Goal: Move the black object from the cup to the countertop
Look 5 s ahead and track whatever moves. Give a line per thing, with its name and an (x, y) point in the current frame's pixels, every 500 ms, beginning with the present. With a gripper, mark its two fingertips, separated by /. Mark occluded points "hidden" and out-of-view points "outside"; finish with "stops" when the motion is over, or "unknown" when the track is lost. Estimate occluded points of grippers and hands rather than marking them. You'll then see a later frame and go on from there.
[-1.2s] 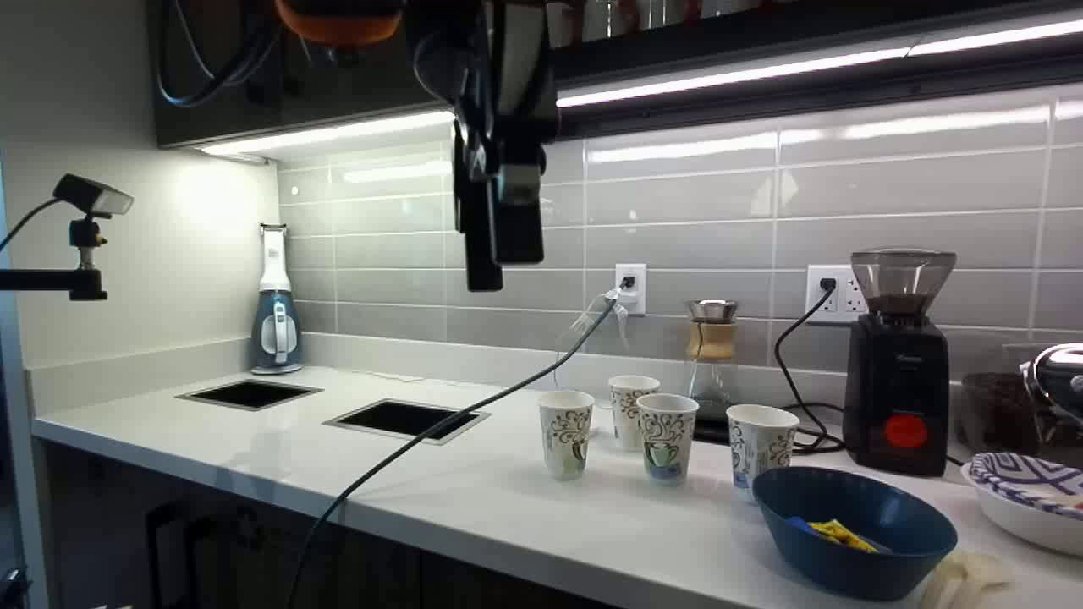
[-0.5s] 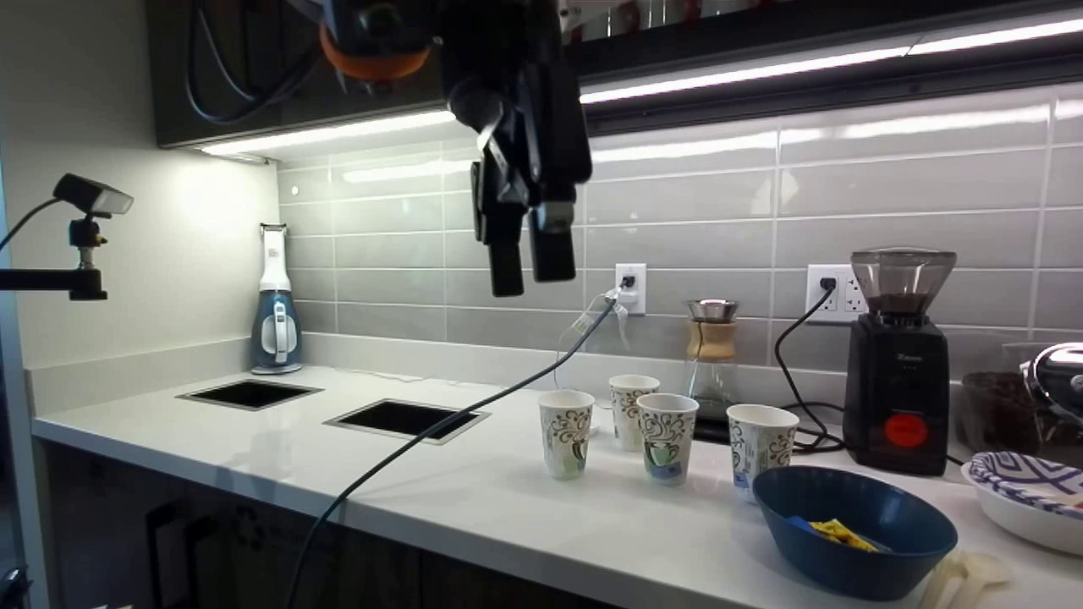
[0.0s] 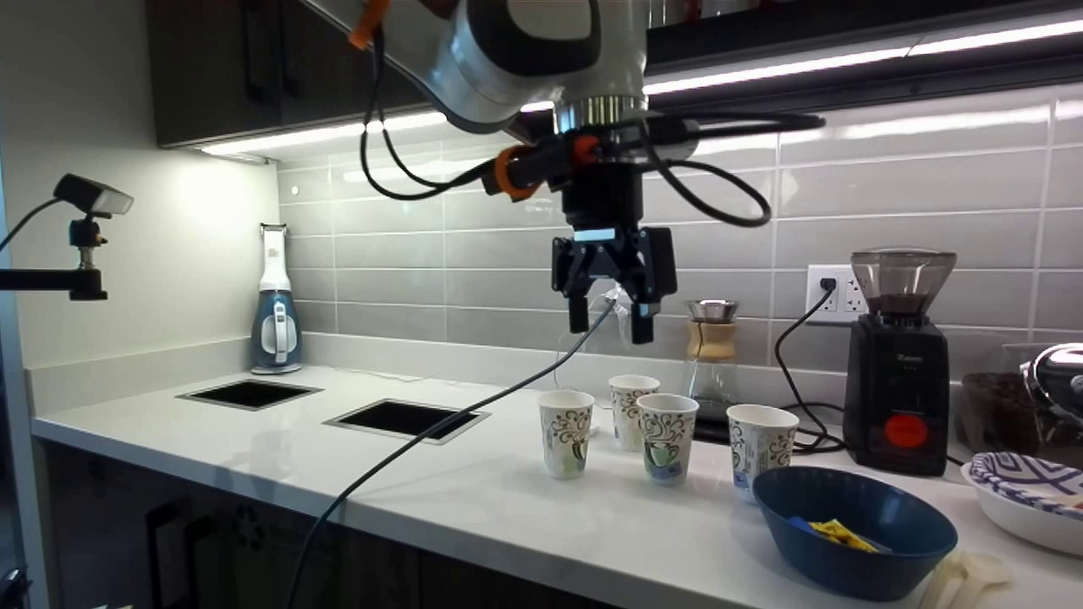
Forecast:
gripper: (642, 342)/(584, 333) (671, 361)/(620, 352) (684, 372)/(649, 365) (682, 375)/(649, 369) (683, 394)/(654, 388) (681, 412)/(653, 406) (684, 427)/(653, 421) (686, 425)/(651, 419) (681, 432)/(654, 427) (680, 432)/(658, 427) (673, 432)/(672, 432)

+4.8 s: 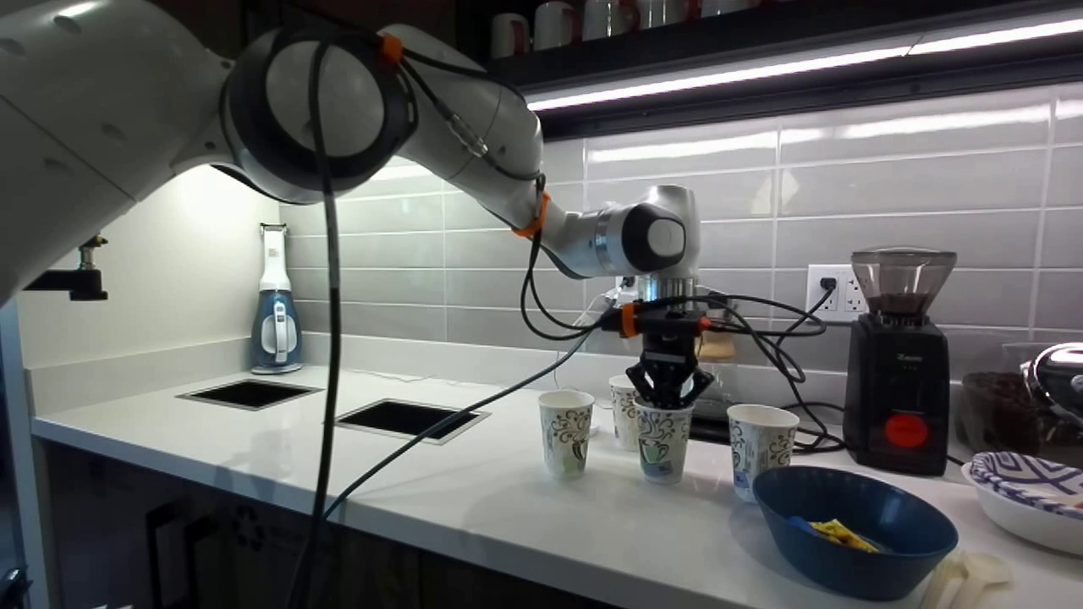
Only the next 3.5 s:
black lumpy object: hidden hidden (670, 411) (672, 381) (677, 354) (685, 414) (700, 505) (702, 518)
gripper: (670, 433)/(666, 432) (677, 416)/(676, 416) (672, 389)/(671, 389) (674, 358)/(674, 358) (680, 332)/(680, 332) (694, 384)/(690, 384) (716, 400)/(677, 394) (674, 312)/(618, 311)

